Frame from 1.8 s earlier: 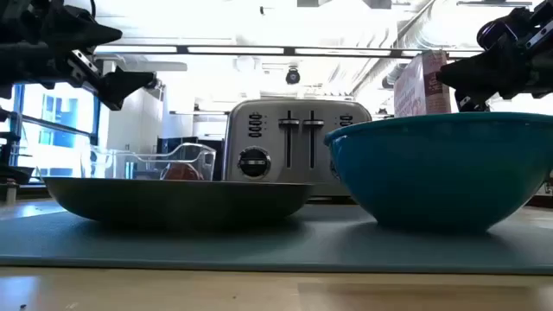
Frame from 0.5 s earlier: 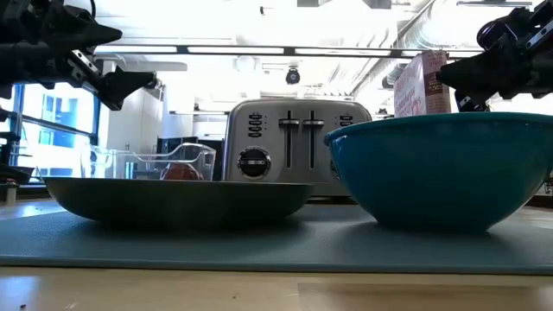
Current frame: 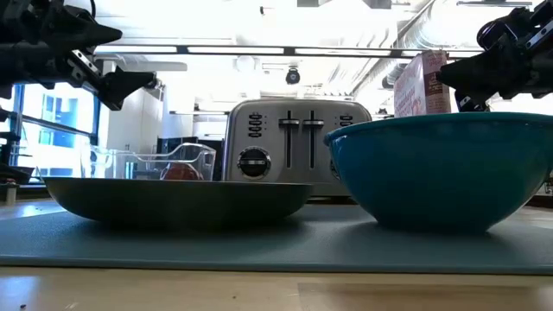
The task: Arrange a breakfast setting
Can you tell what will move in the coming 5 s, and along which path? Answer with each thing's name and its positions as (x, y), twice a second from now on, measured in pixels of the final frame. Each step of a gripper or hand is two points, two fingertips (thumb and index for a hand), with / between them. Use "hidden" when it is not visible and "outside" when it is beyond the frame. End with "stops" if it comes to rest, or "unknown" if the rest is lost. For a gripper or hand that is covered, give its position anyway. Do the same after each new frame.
robot's left gripper: (152, 76)/(120, 35) (152, 76)/(120, 35) (155, 79)/(128, 40) (159, 87)/(148, 55) (160, 63)/(167, 40) (182, 51)/(203, 41) (176, 83)/(196, 83) (177, 125)/(195, 122) (174, 152)/(192, 150) (172, 173)/(189, 171) (173, 184)/(190, 182)

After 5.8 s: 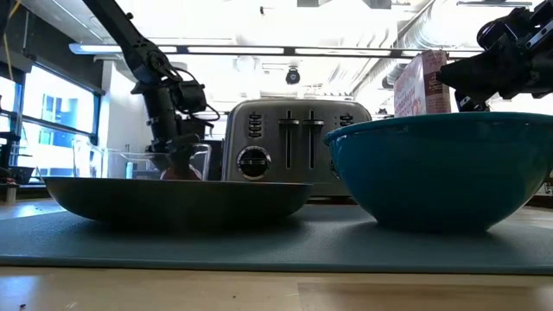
wrinkled dark red fruit: (181, 179) (179, 151) (185, 104) (193, 70) (190, 85) (187, 120) (195, 137) (191, 148) (184, 159) (180, 165) (179, 166)
robot's left gripper: (175, 183)/(187, 183) (170, 158)/(183, 157) (182, 107)/(195, 97) (194, 82)/(202, 56) (191, 102)/(194, 69) (183, 153)/(187, 129) (193, 161)/(201, 139) (183, 162)/(187, 143) (180, 185)/(185, 171) (176, 188)/(185, 170) (194, 168)/(210, 139)

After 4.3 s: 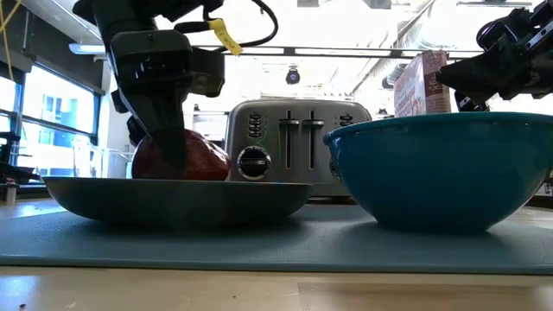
robot's left gripper: (177, 187)/(185, 170) (185, 181)/(200, 158) (217, 143)/(238, 105) (272, 92)/(289, 44) (295, 60)/(310, 18) (285, 58)/(300, 26) (276, 58)/(292, 29) (266, 55)/(287, 35) (261, 76)/(283, 59) (267, 94)/(289, 79) (269, 114)/(292, 101)
robot's right gripper: (440, 70)/(437, 74) (440, 71)/(437, 74) (440, 71)/(437, 75) (440, 72)/(437, 76) (438, 73)/(436, 77) (436, 74)/(434, 78) (435, 73)/(434, 78) (431, 75)/(430, 80) stops

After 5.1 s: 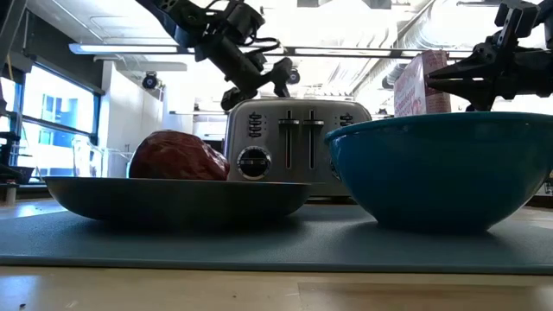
toasted bagel half: hidden hidden hidden hidden hidden hidden hidden (282, 105) (275, 75) (272, 41) (269, 20)
robot's left gripper: (267, 115)/(291, 103) (268, 116)/(292, 105) (271, 113)/(294, 103) (276, 112)/(292, 104) (282, 110)/(291, 106) (287, 112)/(289, 111) (289, 107)/(289, 107) (285, 84)/(285, 84) (277, 52)/(277, 52) (273, 15)/(273, 15) outside

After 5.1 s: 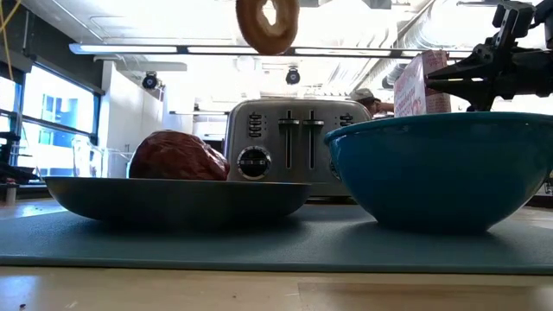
toasted bagel half: (268, 16) (242, 15) (215, 56) (208, 88) (205, 116) (203, 140) (209, 158) (223, 194) stops
hand on the left: outside outside outside outside outside (332, 92)/(337, 81) (311, 84)/(316, 73) (274, 80)/(278, 68) (269, 80)/(274, 67) (267, 80)/(271, 65) (273, 77)/(276, 63)
hand on the right: outside outside outside outside outside (361, 89)/(357, 78) (344, 81)/(340, 69) (308, 75)/(305, 63) (301, 77)/(300, 63) (296, 79)/(296, 62) (298, 77)/(296, 59)
robot's left gripper: outside outside outside (202, 54)/(202, 54) (210, 79)/(208, 78) (205, 91)/(201, 87) (203, 95)/(194, 85) (207, 93)/(199, 82) (263, 68)/(265, 55) (327, 44)/(334, 32) (340, 23)/(347, 11)
robot's right gripper: (427, 77)/(426, 82) (427, 77)/(426, 82) (426, 80)/(425, 85) (426, 80)/(425, 85) (427, 79)/(426, 84) (428, 78)/(427, 83) (428, 78)/(427, 83) (428, 78)/(427, 83) (430, 76)/(430, 81) (444, 20)/(441, 25) outside

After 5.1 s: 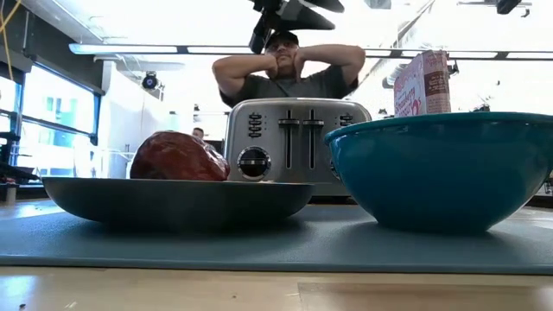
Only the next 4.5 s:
hand on the left: (274, 77)/(276, 62) (276, 78)/(278, 63) (273, 78)/(273, 63) (268, 76)/(276, 66) (265, 73)/(277, 60) (279, 76)/(291, 65) (281, 75)/(289, 62) (287, 77)/(296, 70) (302, 83)/(320, 88) (292, 83)/(311, 87)
hand on the right: (298, 77)/(296, 59) (305, 78)/(303, 60) (310, 75)/(303, 61) (310, 69)/(304, 59) (324, 68)/(312, 58) (313, 75)/(304, 62) (319, 73)/(314, 61) (325, 77)/(317, 73) (327, 86)/(308, 93) (322, 83)/(303, 91)
robot's left gripper: (337, 25)/(344, 13) (334, 34)/(340, 24) stops

